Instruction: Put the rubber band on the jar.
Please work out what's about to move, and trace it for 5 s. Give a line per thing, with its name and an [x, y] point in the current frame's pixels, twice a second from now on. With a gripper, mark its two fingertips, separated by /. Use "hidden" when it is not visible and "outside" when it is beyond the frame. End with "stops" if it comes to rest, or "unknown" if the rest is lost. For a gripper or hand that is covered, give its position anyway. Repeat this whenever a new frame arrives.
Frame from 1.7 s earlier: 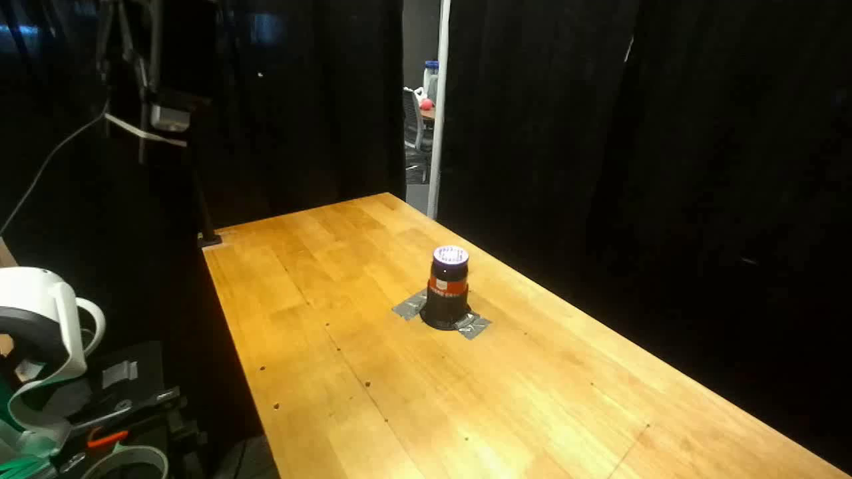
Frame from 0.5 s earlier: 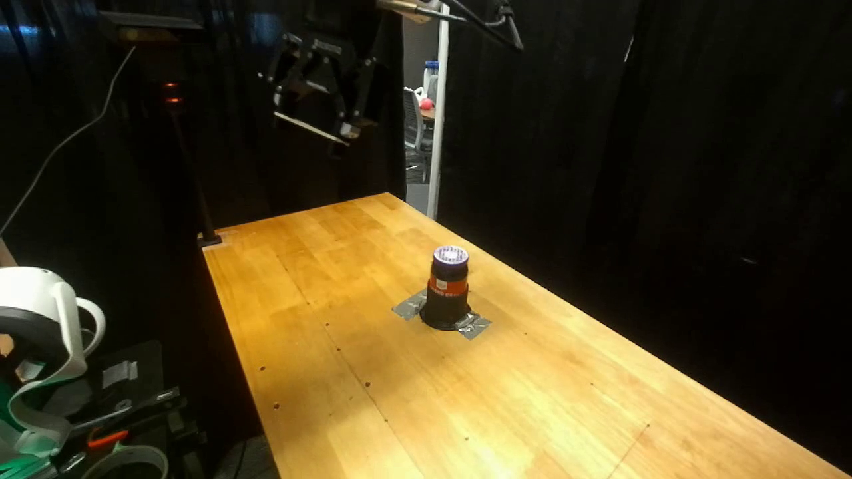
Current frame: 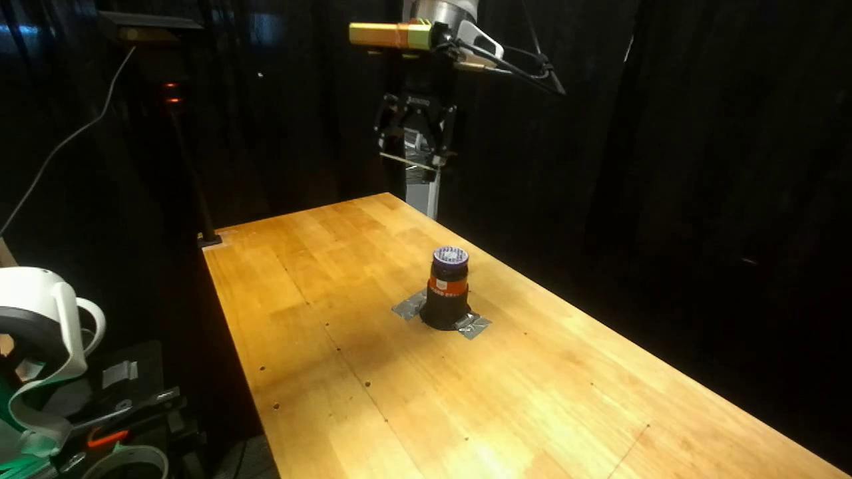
beige rubber band: [409, 162] [439, 196] [469, 230] [471, 242] [469, 252] [467, 261] [457, 263] [447, 266] [437, 271] [429, 274] [429, 276]
gripper: [430, 182]/[389, 167] [475, 230]/[438, 216] [491, 248]/[456, 233] [484, 264]/[452, 245] [481, 272]/[449, 249] [479, 282]/[448, 258] [473, 275]/[443, 251] [455, 289]/[428, 259] [446, 296]/[423, 263] [438, 301]/[414, 269] [439, 296]/[410, 270]

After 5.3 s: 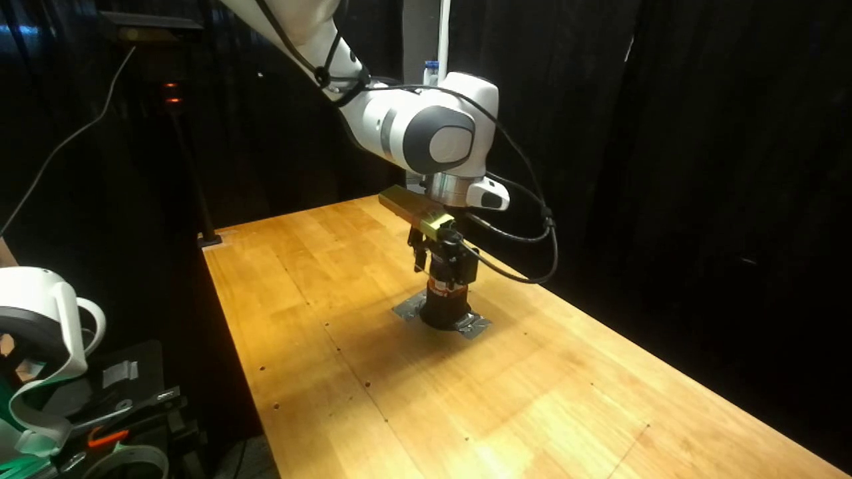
gripper: [450, 297]/[419, 272] [462, 291]/[429, 269] [470, 286]/[436, 266] [475, 279]/[439, 263] [465, 289]/[429, 272] [460, 285]/[429, 271] [456, 288]/[423, 271] [444, 286]/[406, 263] [432, 289]/[401, 271] [432, 283]/[424, 279] [432, 276]/[429, 275]

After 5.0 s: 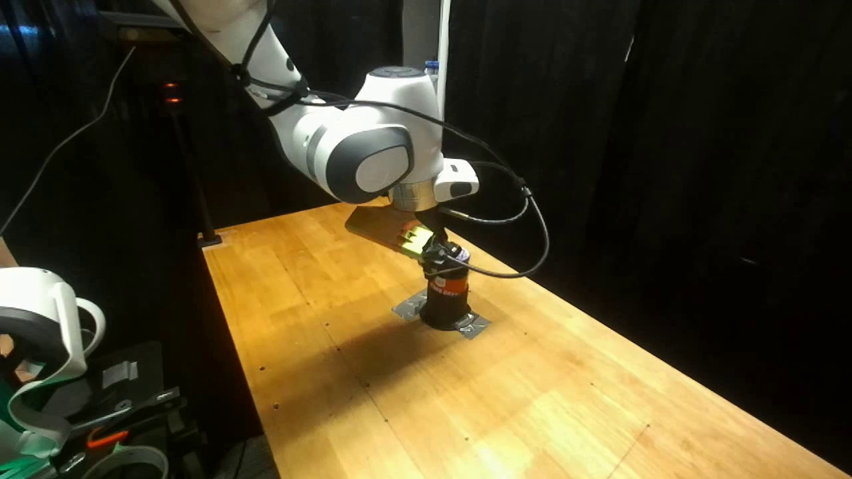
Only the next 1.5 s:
gripper: [432, 276]/[429, 275] [433, 264]/[430, 263] [433, 259]/[430, 258] [448, 236]/[445, 236]

